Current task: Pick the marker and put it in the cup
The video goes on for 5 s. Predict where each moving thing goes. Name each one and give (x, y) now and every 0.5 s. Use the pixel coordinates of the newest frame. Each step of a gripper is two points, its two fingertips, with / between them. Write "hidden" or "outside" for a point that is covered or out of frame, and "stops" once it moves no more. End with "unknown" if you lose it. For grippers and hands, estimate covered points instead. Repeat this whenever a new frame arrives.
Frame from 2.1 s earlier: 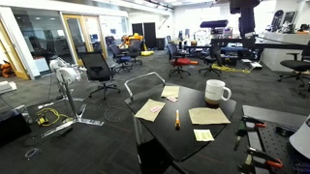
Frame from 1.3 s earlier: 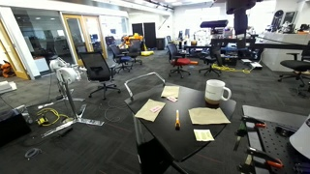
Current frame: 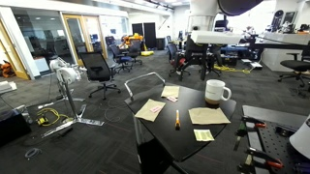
orange marker: (177, 120) (177, 120) (177, 120) (177, 120) (177, 120) (177, 120) (177, 120) (177, 120) (177, 120) (175, 118) (179, 105)
gripper: (201, 79)/(181, 80) (201, 91)/(181, 92) (198, 99)/(178, 101) (194, 104)/(176, 106) (193, 108)/(174, 109) (191, 110)/(173, 111) (188, 112)/(170, 113) (186, 114)/(168, 115) (180, 116)/(171, 117) (176, 116)/(173, 116) (175, 102)/(173, 102)

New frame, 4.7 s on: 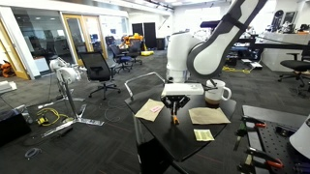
orange marker: (175, 116) (181, 99) (187, 84) (189, 80) (185, 77) (180, 70) (180, 64) hidden hidden (199, 58) (201, 59)
gripper: (175, 114)/(172, 114) (177, 95)/(175, 96) (185, 81)/(183, 81) (186, 79)/(184, 80) (182, 75)/(180, 76) (179, 67)/(177, 67) (182, 59)/(180, 58) (192, 54)/(190, 54) (201, 51)/(199, 51) stops

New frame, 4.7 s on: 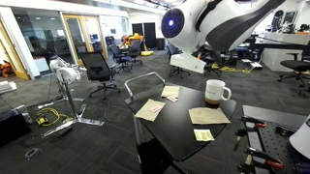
orange marker: (199, 58) (203, 59) (207, 60) (212, 64) (214, 70) hidden hidden hidden hidden (217, 89) (217, 89)
gripper: (202, 52)/(200, 51) (204, 51)/(202, 51) (211, 50)/(209, 50) (216, 53)/(214, 53) (219, 57)/(217, 57) (221, 61)/(219, 61) (220, 66)/(218, 66) (219, 72)/(217, 72) (220, 74)/(214, 73) (224, 73)/(209, 71) (224, 68)/(207, 65)

